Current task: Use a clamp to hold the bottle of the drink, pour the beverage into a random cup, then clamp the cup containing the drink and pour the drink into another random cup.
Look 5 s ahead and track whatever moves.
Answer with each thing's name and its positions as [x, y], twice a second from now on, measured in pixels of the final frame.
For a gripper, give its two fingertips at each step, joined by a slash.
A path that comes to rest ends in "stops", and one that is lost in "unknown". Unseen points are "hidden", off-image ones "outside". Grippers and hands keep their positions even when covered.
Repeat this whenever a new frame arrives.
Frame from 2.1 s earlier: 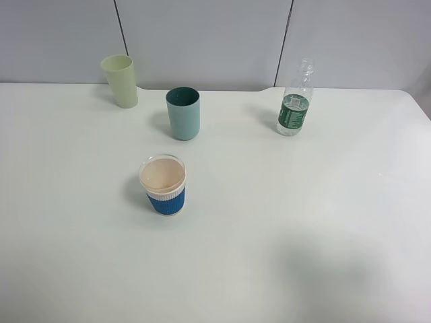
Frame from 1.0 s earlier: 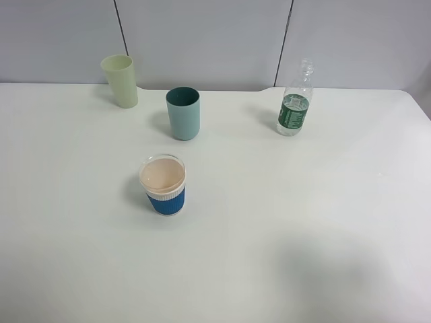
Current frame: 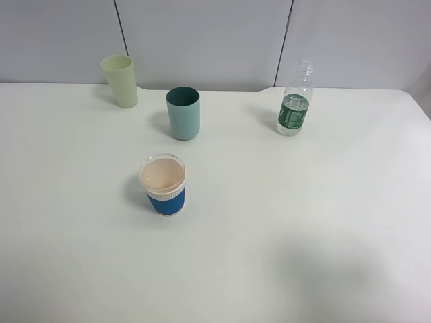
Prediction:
black robot gripper: outside outside outside outside outside outside outside outside outside [309, 133]/[357, 114] [295, 128]/[338, 112]

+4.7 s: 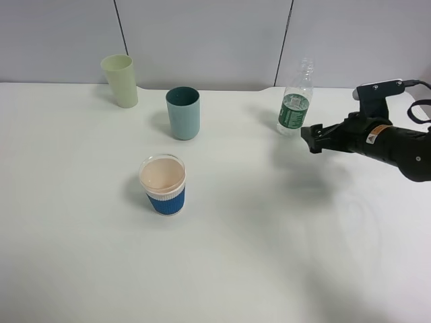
clear bottle with green label: [296, 100] [296, 100] [296, 100] [296, 100] [295, 100] [291, 99] [284, 90] [265, 67] [237, 43] [220, 41] [219, 47]
black robot gripper: [302, 131]/[349, 114] [289, 125]/[329, 111] [275, 121]/[311, 102] [270, 119]/[305, 99] [265, 116]/[299, 96] [267, 110]/[294, 97] [263, 100]/[287, 90] [245, 81]/[269, 68] [220, 59]/[242, 43] [206, 56]/[227, 37] [208, 61]/[225, 39]

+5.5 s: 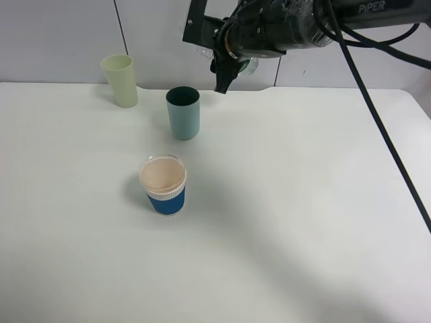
clear bottle with green label: [222, 52] [225, 46] [227, 41] [229, 47] stops
black robot gripper: [213, 65]/[226, 42] [219, 63]/[226, 37] [223, 59]/[227, 32] [226, 64]/[227, 37] [229, 64]/[227, 37] [231, 62]/[227, 34] [233, 60]/[227, 33] stops

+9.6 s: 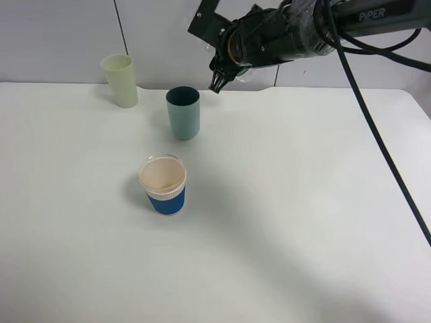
clear bottle with green label: [225, 50] [235, 36] [240, 31] [264, 47] [301, 65] [299, 81] [285, 97] [276, 105] stops
black robot gripper: [212, 65]/[229, 44] [213, 34]/[241, 25] [220, 20]/[247, 15] [240, 56]/[273, 45] [275, 79]/[310, 68] [276, 93]/[308, 84] [264, 106]/[293, 98] [257, 114]/[284, 105] [254, 117]/[287, 104] [250, 120]/[289, 104] [264, 104]/[309, 84]

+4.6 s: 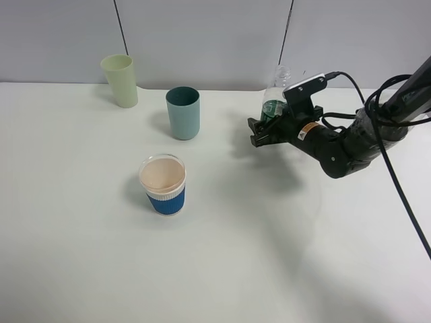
black robot gripper: [249, 121]/[290, 104] [270, 97]/[317, 77] [291, 73]/[344, 50] [329, 40]/[391, 15] outside outside outside outside outside outside outside

